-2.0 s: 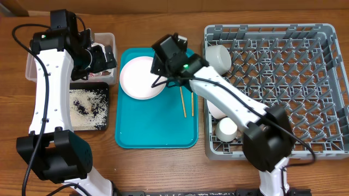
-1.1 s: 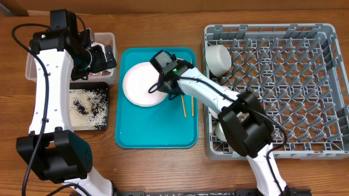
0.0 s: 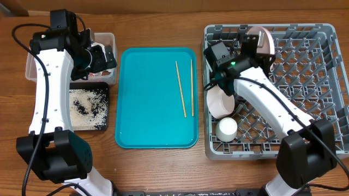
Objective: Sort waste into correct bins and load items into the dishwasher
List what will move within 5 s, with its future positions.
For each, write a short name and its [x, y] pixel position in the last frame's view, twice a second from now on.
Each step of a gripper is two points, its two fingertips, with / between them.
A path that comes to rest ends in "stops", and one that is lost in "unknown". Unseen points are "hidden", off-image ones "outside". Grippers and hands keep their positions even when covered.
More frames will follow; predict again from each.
pink plate: [258, 53] [254, 68] stops
wooden chopstick: [181, 89] [181, 89] [181, 89] [181, 89] [180, 90] [180, 92] [202, 88] [238, 81] [244, 91] [243, 107] [241, 122]
robot's right gripper: [275, 60]/[275, 60] [251, 58]/[275, 59] [175, 63]/[195, 63] [171, 90]/[183, 89] [177, 102]/[183, 102] [179, 105]/[180, 105] [186, 99]/[186, 99] [241, 93]/[241, 93] [254, 121]/[257, 121] [240, 112]/[252, 113] [178, 83]/[191, 82]

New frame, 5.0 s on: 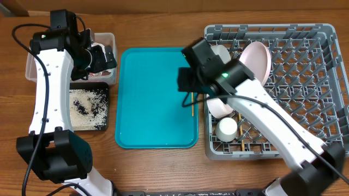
wooden chopstick: [192, 88] [192, 88] [190, 88] [184, 87] [179, 84] [199, 75] [242, 94] [248, 101] [243, 104] [240, 107] [240, 107]
robot's right gripper: [178, 83]/[191, 82] [179, 96]/[190, 95] [183, 98]/[194, 97] [181, 102]/[182, 102] [180, 99]/[180, 99] [199, 89]/[199, 89] [255, 105]/[255, 105] [247, 120]/[263, 119] [253, 92]/[291, 98] [264, 74]/[302, 83] [269, 94]/[297, 99]

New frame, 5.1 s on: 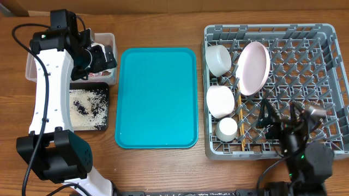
robot's left gripper: [90, 73]/[116, 64] [90, 73]/[116, 64] [90, 73]/[116, 64] [90, 73]/[116, 64] [89, 42]/[117, 38] [100, 101]/[128, 104] [105, 114]/[133, 118] stops
robot's right gripper: [264, 100]/[291, 103] [259, 107]/[284, 108] [256, 109]/[281, 111] stops

